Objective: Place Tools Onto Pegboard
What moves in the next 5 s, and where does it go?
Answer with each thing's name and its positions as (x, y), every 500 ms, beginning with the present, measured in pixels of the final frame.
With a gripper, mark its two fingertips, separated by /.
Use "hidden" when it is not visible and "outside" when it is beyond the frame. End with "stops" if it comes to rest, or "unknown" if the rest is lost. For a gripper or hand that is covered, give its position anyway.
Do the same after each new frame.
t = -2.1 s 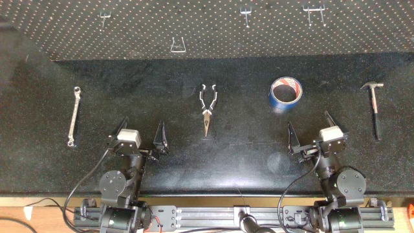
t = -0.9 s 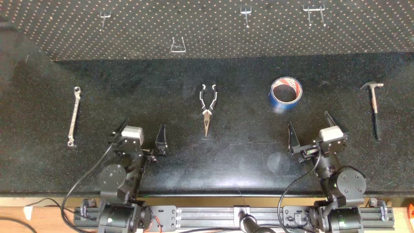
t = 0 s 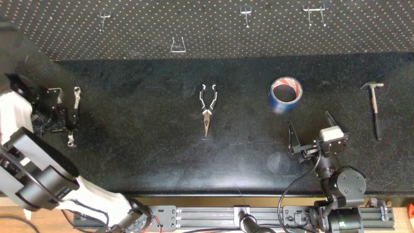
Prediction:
silver box-end wrench: (74, 116) (74, 116) (59, 106) (77, 84) (104, 59) (108, 57) (113, 43) (116, 35) stops
left gripper: (57, 119)/(80, 116) (68, 119)/(83, 119) (56, 108)/(65, 108) (75, 89)/(82, 89) (102, 68)/(109, 67) (106, 65)/(113, 64) (105, 68)/(127, 67) (122, 78)/(153, 77) (152, 88)/(184, 88) (183, 98)/(214, 99) (193, 107)/(225, 108)

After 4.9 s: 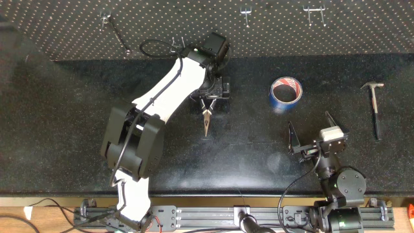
black and white needle-nose pliers: (208, 109) (208, 109) (208, 109) (195, 93) (183, 76) (176, 67) hidden (176, 45) stops
left gripper: (193, 107)/(225, 108) (193, 107)/(224, 109) (199, 106)/(218, 107) (186, 86)/(205, 88) (173, 67)/(191, 69) (166, 52)/(184, 54) (168, 45)/(186, 47) (145, 33)/(179, 31) (126, 52)/(168, 48) (120, 94)/(158, 90) (116, 118)/(152, 116)

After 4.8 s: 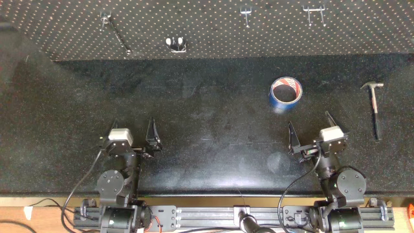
blue tape roll: (285, 94) hidden hidden hidden (268, 38) (255, 29) (247, 23) stops
claw hammer with black grip: (375, 109) (375, 109) (375, 109) (375, 109) (375, 109) (375, 109) (375, 109) (375, 109) (375, 109) (363, 96) (343, 74)
right gripper: (289, 121)/(325, 111) (279, 112)/(310, 105) (269, 104)/(294, 99) (259, 84)/(277, 81) (249, 47)/(257, 43) (236, 38)/(244, 35) (247, 45)/(257, 43) (294, 76)/(310, 74) (340, 107)/(363, 105) (350, 107)/(371, 105) (335, 87)/(350, 86)

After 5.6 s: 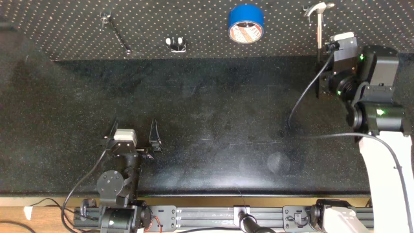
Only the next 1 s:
claw hammer with black grip: (319, 48) (314, 36) (312, 29)
right gripper: (316, 62)/(324, 62) (306, 76)/(331, 75) (298, 103)/(333, 96)

